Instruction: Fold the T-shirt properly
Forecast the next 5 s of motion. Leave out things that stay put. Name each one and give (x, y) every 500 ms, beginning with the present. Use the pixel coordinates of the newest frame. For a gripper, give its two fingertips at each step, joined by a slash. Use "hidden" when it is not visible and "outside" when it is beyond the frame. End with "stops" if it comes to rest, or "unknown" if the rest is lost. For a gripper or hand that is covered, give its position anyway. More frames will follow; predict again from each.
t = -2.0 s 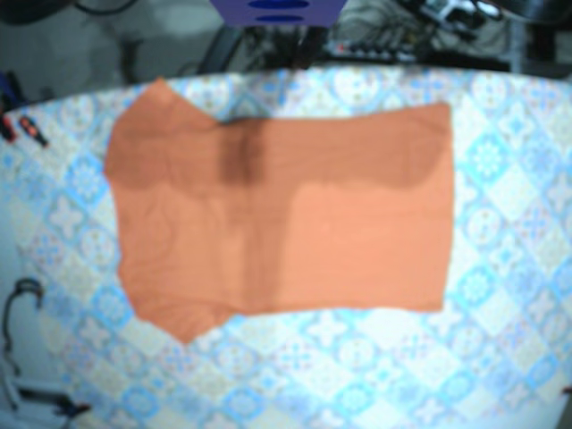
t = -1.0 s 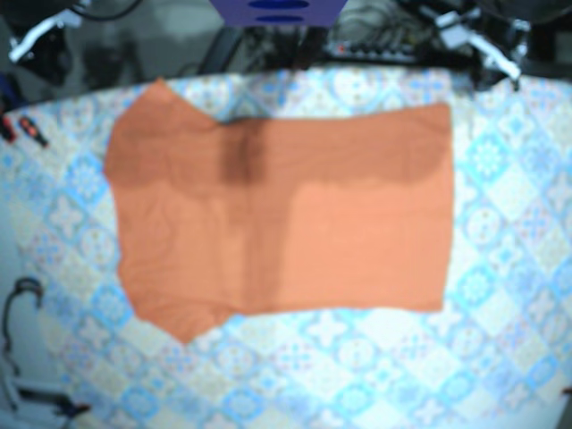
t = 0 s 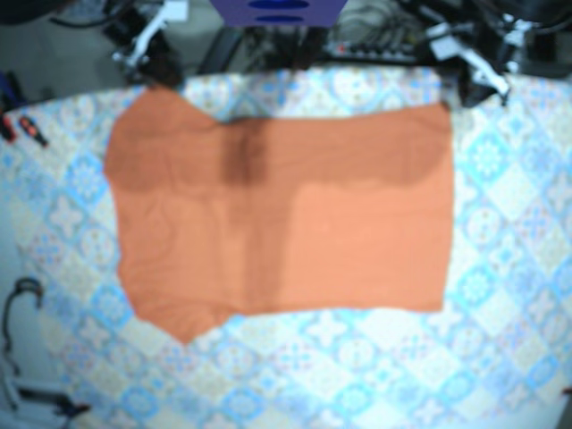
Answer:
robot's left gripper: (475, 104)/(473, 97) (475, 102)/(473, 95) (475, 102)/(473, 95) (475, 102)/(473, 95) (475, 102)/(473, 95) (480, 106)/(478, 99) (480, 106)/(478, 98) (480, 107)/(478, 100) (480, 110)/(478, 103) (469, 111)/(467, 103) (450, 95)/(448, 87)
robot's right gripper: (171, 78)/(170, 89) (188, 67)/(188, 77) (162, 84)/(160, 95) (160, 76)/(158, 87) (150, 77)/(148, 87) (151, 80)/(148, 91) (152, 87)/(149, 98) (153, 98)/(151, 107) (147, 102)/(147, 102) stops

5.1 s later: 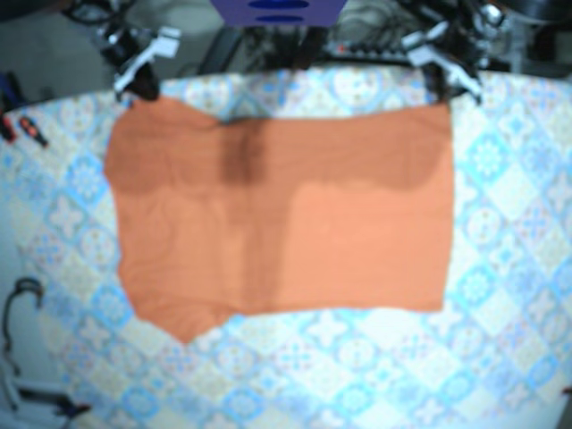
orange T-shirt: (273, 212) (273, 212) (273, 212) (273, 212) (273, 212) (273, 212) (272, 210) (271, 201) (269, 191) (267, 178) (265, 161)
robot's left gripper: (451, 97)/(447, 86) (466, 106)/(460, 81) (460, 123)/(454, 99) (460, 120)/(455, 96) (459, 132)/(454, 108) (451, 120)/(449, 112) (451, 118)/(450, 116) (440, 113)/(439, 111) (451, 97)/(450, 95) (465, 83)/(464, 81) (470, 72)/(469, 70)
robot's right gripper: (147, 102)/(147, 102) (147, 101)/(147, 102) (147, 101)/(147, 102) (150, 100)/(150, 101) (150, 100)/(150, 101) (150, 100)/(150, 101) (150, 100)/(150, 101) (146, 99)/(146, 99) (122, 82)/(122, 82) (105, 73)/(105, 74) (91, 67)/(91, 68)

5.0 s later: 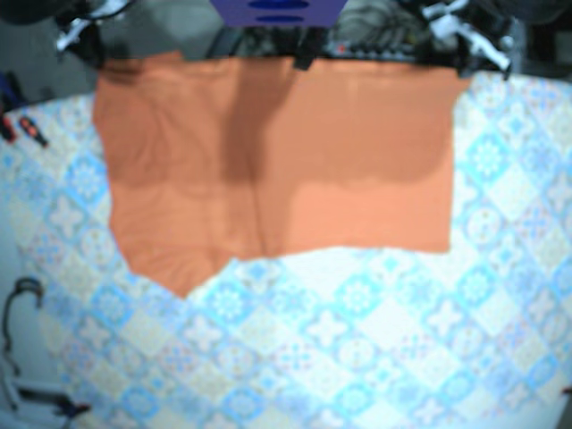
orange T-shirt: (265, 161) (265, 167) (268, 169) (269, 172) (269, 177) (269, 180) stops
robot's left gripper: (470, 72)/(469, 70) (470, 97)/(470, 95) (473, 100)/(473, 99) (473, 106)/(472, 105) (472, 118)/(471, 116) (480, 116)/(479, 114) (470, 127)/(470, 125) (465, 134)/(464, 132) (464, 143)/(460, 132) (469, 160)/(458, 123) (501, 194)/(469, 156)
robot's right gripper: (91, 67)/(91, 68) (97, 92)/(96, 92) (121, 100)/(121, 101) (133, 116)/(133, 117) (136, 131)/(136, 132) (140, 142)/(140, 143) (142, 150)/(141, 151) (140, 150)/(140, 150) (140, 147)/(139, 153) (139, 140)/(135, 160) (101, 190)/(88, 211)

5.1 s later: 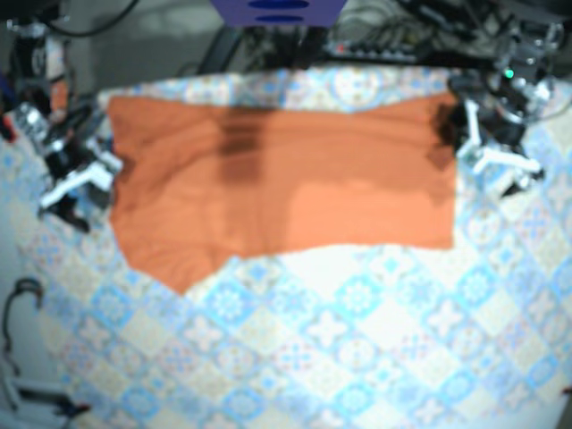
robot's left gripper: (501, 189)/(466, 152) (496, 222)/(455, 199) (484, 219)/(448, 214) (483, 198)/(447, 193) (471, 202)/(436, 198) (471, 178)/(437, 177) stops
robot's right gripper: (96, 206)/(80, 227) (107, 291)/(83, 306) (141, 264)/(117, 273) (157, 273)/(134, 283) (173, 243)/(154, 249) (178, 262)/(159, 272) (171, 262)/(151, 271) (164, 272)/(143, 277) (166, 252)/(146, 259) (149, 251)/(128, 255) (150, 249)/(129, 254)

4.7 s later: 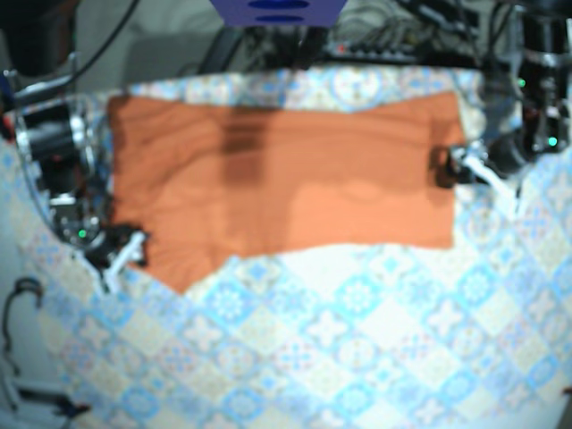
robot's left gripper: (471, 176)/(436, 175) (471, 176)/(436, 175) (471, 176)/(436, 175) (475, 207)/(442, 210) (462, 222)/(435, 239) (460, 231)/(436, 252) (444, 237)/(421, 258) (429, 238)/(429, 239) (446, 223)/(445, 223) (454, 216)/(453, 216) (447, 212)/(446, 212)
robot's right gripper: (148, 252)/(127, 257) (160, 243)/(139, 250) (157, 243)/(146, 247) (155, 245)/(153, 245) (155, 245)/(153, 245) (154, 245)/(153, 245) (155, 243)/(153, 244) (155, 243)/(153, 243) (153, 237)/(151, 238) (143, 237)/(141, 238) (132, 236)/(130, 236)

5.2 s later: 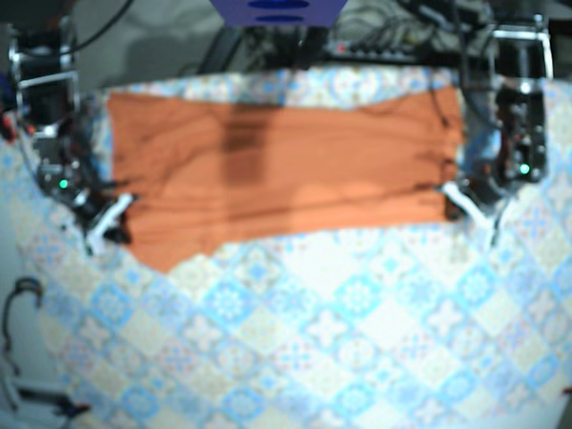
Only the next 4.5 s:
orange T-shirt: (272, 170) (269, 163) (267, 156) (266, 151) (268, 147) (270, 143) (273, 139) (276, 135) (278, 133) (280, 130)
robot's left gripper: (446, 207)/(445, 207) (450, 191)/(449, 191) (452, 178)/(451, 177) (457, 160)/(456, 160) (457, 160)/(456, 159) (459, 155)/(458, 155) (461, 154)/(460, 154) (460, 148)/(459, 148) (458, 139)/(457, 138) (459, 135)/(458, 134)
robot's right gripper: (132, 231)/(130, 232) (119, 222)/(118, 223) (114, 212)/(113, 212) (114, 195)/(113, 196) (105, 190)/(103, 191) (101, 179)/(99, 180) (106, 170)/(105, 171) (104, 159)/(102, 160) (106, 150)/(104, 151) (121, 126)/(119, 127)

